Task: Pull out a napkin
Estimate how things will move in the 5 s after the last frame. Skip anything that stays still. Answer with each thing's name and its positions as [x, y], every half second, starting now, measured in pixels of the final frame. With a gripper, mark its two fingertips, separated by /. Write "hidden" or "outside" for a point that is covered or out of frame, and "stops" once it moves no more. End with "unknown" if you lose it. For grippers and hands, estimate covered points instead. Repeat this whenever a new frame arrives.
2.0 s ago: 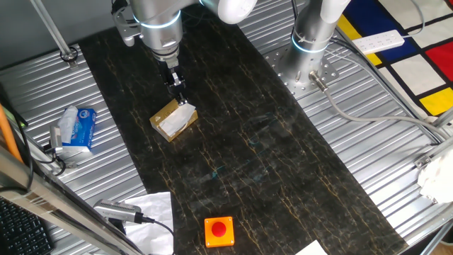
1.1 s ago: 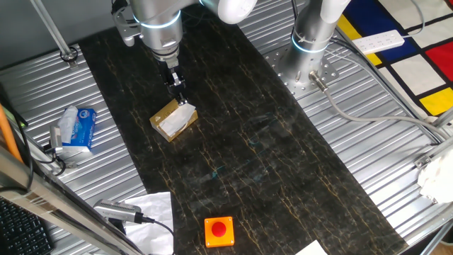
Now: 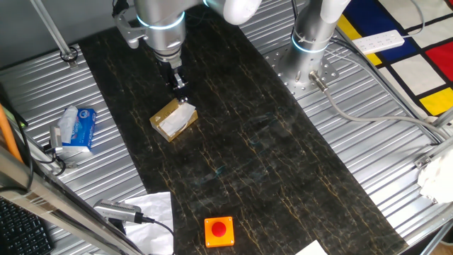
gripper: [182, 102]/[169, 85] [177, 97]/[173, 92] [175, 95]/[175, 95] [175, 95]/[175, 95] [175, 99]/[175, 99] [179, 107]/[179, 107] [184, 109]/[183, 108] [188, 115]/[181, 108] [189, 118]/[181, 109] [181, 118]/[180, 117] [181, 120]/[181, 119]

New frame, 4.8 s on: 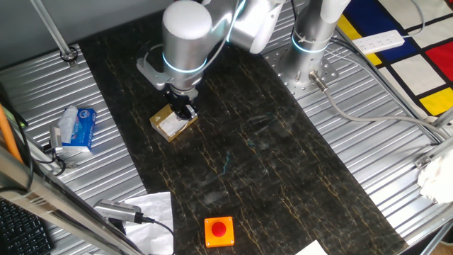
gripper: [180, 118]/[180, 118] [182, 124]/[179, 121] [189, 132]/[177, 120] [192, 135]/[179, 123] [194, 133]/[181, 121] [194, 134]/[181, 121] [192, 132]/[184, 123] [192, 132]/[184, 123] [191, 129]/[183, 121] stops

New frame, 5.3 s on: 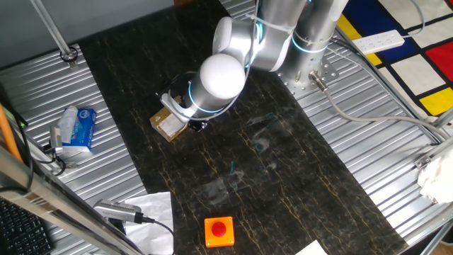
gripper: [190, 126]/[181, 117] [189, 125]/[181, 118] [186, 121]/[182, 117] [185, 120]/[181, 116] [184, 118]/[180, 114] [184, 118]/[181, 115] [182, 116]/[182, 116] [182, 116]/[182, 116] stops

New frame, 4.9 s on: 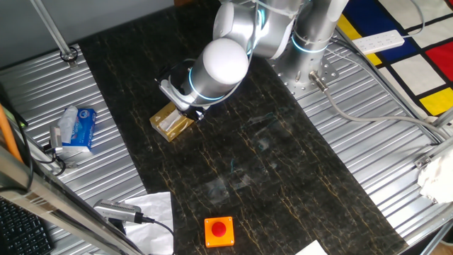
gripper: [181, 113]/[181, 113] [182, 113]/[182, 113] [182, 111]/[182, 111] [185, 113]/[185, 113] [187, 115]/[187, 115] [188, 116]/[188, 116] [190, 115]/[190, 115] [192, 116]/[192, 116] [195, 116]/[195, 116] stops

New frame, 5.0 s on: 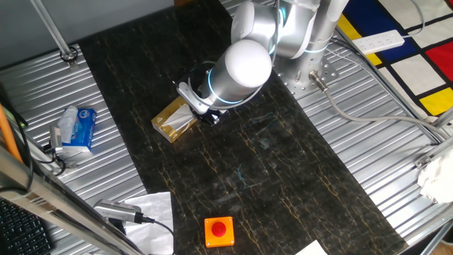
white napkin: [181, 116] [181, 116] [182, 116] [182, 116] [182, 117] [183, 118] [187, 120] [191, 122] [193, 121] [193, 119] [196, 117]
gold tissue pack: [176, 119] [176, 119] [176, 119] [176, 119] [176, 120] [178, 121] [181, 123] [186, 126] [189, 129] [193, 131] [197, 133]
gripper: [196, 116]/[196, 116] [196, 116]/[196, 116] [196, 116]/[196, 116] [196, 116]/[196, 116] [196, 116]/[196, 116] [197, 119]/[197, 119] [198, 122]/[198, 122] [201, 126]/[201, 126] [202, 125]/[202, 125] [201, 121]/[201, 121] [203, 110]/[203, 110]

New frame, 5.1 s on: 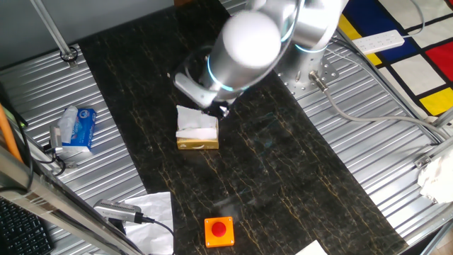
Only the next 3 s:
white napkin: [197, 117] [200, 116] [200, 113] stops

